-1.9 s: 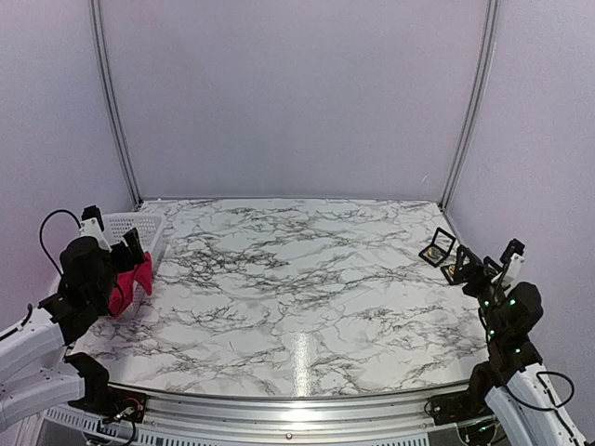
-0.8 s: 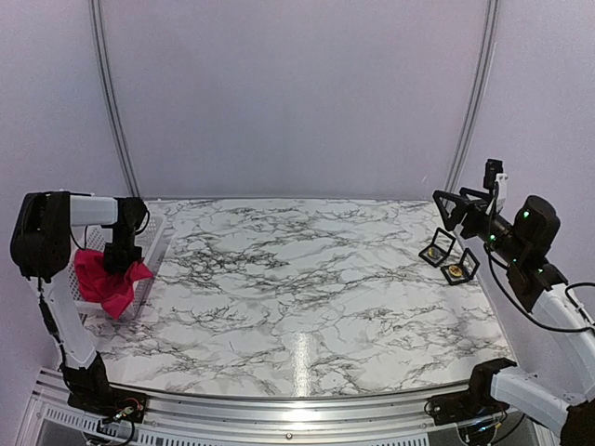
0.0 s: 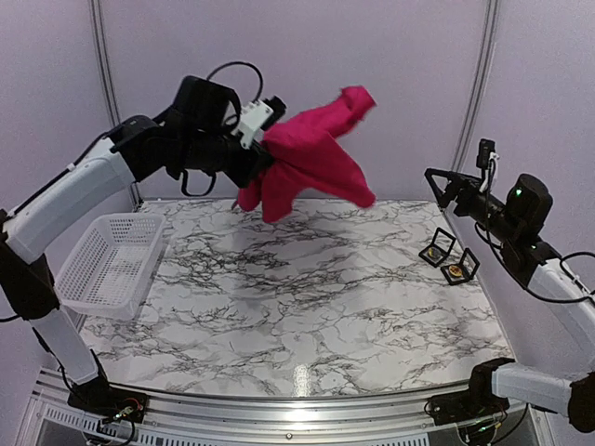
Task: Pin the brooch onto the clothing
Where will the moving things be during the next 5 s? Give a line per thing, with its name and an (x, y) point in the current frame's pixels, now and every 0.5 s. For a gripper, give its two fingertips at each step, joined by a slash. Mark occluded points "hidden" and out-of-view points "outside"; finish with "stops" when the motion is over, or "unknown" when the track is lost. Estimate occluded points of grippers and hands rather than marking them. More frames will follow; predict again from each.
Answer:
red T-shirt: (310, 154) (328, 275) (328, 302) (327, 302) (321, 252) (321, 244) (321, 242) (316, 238) (316, 258) (317, 266) (318, 267)
robot's left gripper: (267, 160)/(268, 160) (302, 278)/(302, 278) (251, 242)/(271, 258) (245, 305)/(261, 323) (224, 258)/(246, 269) (217, 250)/(240, 263) (229, 260)/(248, 279) (217, 248)/(217, 248) (193, 217)/(193, 217) (185, 237)/(207, 244) (189, 294)/(203, 297)
robot's right gripper: (426, 172)/(446, 175) (393, 211)/(412, 214) (355, 277)/(373, 274) (351, 321)/(360, 317) (342, 254)/(350, 252) (319, 244)/(334, 238) (314, 297)/(328, 291) (355, 242)/(355, 242) (410, 195)/(410, 195) (387, 221)/(387, 221) (384, 222)/(384, 222)

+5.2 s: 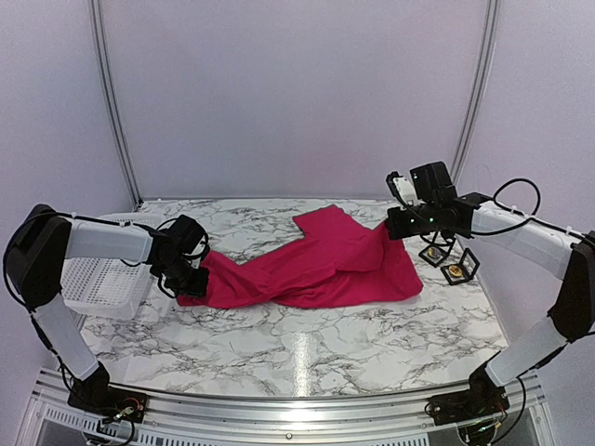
red T-shirt: (318, 267) (318, 267) (318, 268) (296, 244) (293, 205) (305, 202) (294, 268) (295, 265) (295, 266) (293, 276) (291, 275)
robot's left gripper: (198, 292)/(205, 293) (199, 296)/(209, 298) (197, 286)/(197, 286) (184, 282)/(184, 282) (185, 90)/(185, 90) (184, 235)/(184, 235) (173, 297)/(173, 297) (189, 269)/(189, 269) (177, 283)/(177, 283) (164, 309)/(165, 309) (159, 308)/(160, 308)
robot's right gripper: (387, 224)/(387, 224) (389, 222)/(389, 222) (404, 220)/(404, 220) (403, 267)/(403, 267) (402, 90)/(402, 90) (399, 225)/(399, 225) (396, 300)/(396, 300) (388, 273)/(388, 273) (397, 277)/(397, 277) (398, 342)/(398, 342) (392, 304)/(393, 304)

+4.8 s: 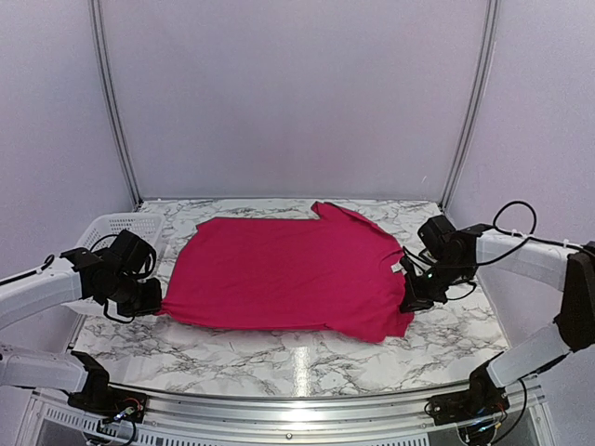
red T-shirt: (291, 275) (291, 274) (291, 274) (291, 275) (294, 284) (297, 297) (297, 301) (297, 303) (297, 308) stops
robot's left gripper: (157, 307)/(158, 307) (162, 305)/(162, 305) (163, 306)/(164, 305) (164, 309)/(165, 309) (162, 313)/(162, 313) (145, 316)/(158, 311) (163, 292)/(173, 291) (168, 324)/(179, 324) (168, 343)/(179, 340) (182, 241)/(196, 237) (187, 236)/(199, 234)
robot's right gripper: (400, 310)/(400, 310) (385, 276)/(399, 274) (361, 305)/(375, 297) (369, 322)/(370, 322) (379, 352)/(379, 352) (372, 386)/(386, 381) (385, 293)/(390, 293) (395, 309)/(396, 309) (403, 324)/(407, 324) (355, 188)/(363, 187) (328, 215)/(334, 214)

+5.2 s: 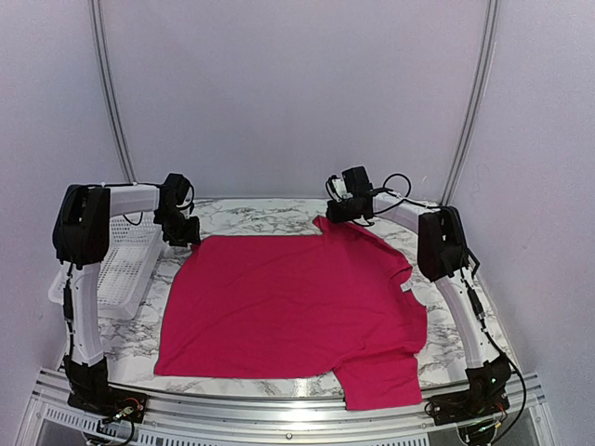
red T-shirt: (297, 308) (297, 308) (296, 305) (295, 303) (295, 303) (295, 303) (295, 303) (297, 303) (298, 303) (299, 297) (299, 295)
robot's left gripper: (186, 244)/(199, 243) (187, 248)/(198, 246) (193, 237)/(193, 237) (190, 228)/(190, 228) (186, 230)/(192, 230) (187, 218)/(204, 221) (198, 243)/(216, 245) (197, 245)/(215, 248) (193, 232)/(210, 235) (187, 232)/(204, 234) (188, 222)/(206, 224)
robot's right gripper: (328, 216)/(333, 215) (328, 219)/(331, 218) (335, 215)/(335, 215) (364, 204)/(364, 204) (366, 199)/(372, 202) (374, 196)/(374, 196) (385, 255)/(385, 255) (388, 244)/(388, 244) (367, 228)/(367, 228) (360, 215)/(360, 215) (359, 203)/(359, 203)

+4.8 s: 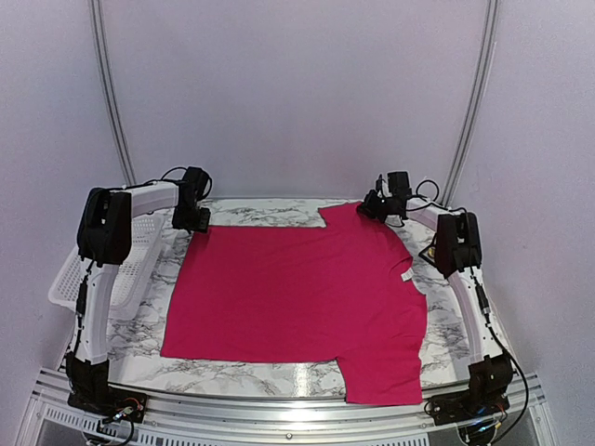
robot's left gripper: (185, 226)/(203, 229) (191, 205)/(210, 208) (202, 271)/(222, 275) (187, 265)/(217, 269) (200, 208)/(234, 215) (210, 205)/(243, 215) (215, 202)/(248, 213) (215, 205)/(248, 216) stops
robot's right gripper: (359, 209)/(359, 209) (367, 182)/(367, 182) (372, 281)/(372, 281) (392, 279)/(408, 278) (416, 236)/(445, 240) (417, 243)/(440, 247) (419, 245)/(436, 247) (419, 248)/(430, 249) (419, 252)/(435, 252) (419, 252)/(437, 252) (422, 256)/(432, 255)

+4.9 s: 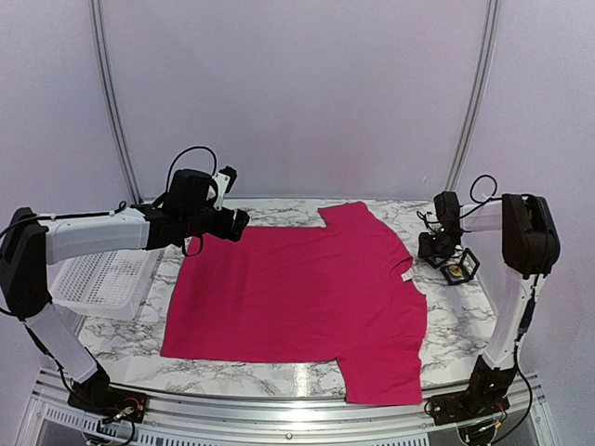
round brooch: (434, 256) (436, 256) (437, 256) (436, 257) (436, 257) (433, 241) (381, 194) (320, 170) (298, 167) stops
robot's left gripper: (216, 207)/(248, 219) (216, 208)/(249, 221) (217, 208)/(249, 221) (218, 210)/(250, 223) (219, 211)/(250, 224) (222, 212)/(253, 226) (247, 206)/(274, 224) (278, 173)/(288, 191) (292, 176)/(293, 185) (296, 179)/(297, 183) (297, 176)/(297, 181)
robot's right gripper: (420, 255)/(433, 255) (425, 254)/(431, 254) (424, 254)/(430, 254) (424, 256)/(429, 256) (429, 257)/(430, 257) (432, 249)/(432, 249) (375, 194)/(375, 194) (302, 160)/(302, 160) (291, 163)/(291, 163) stops

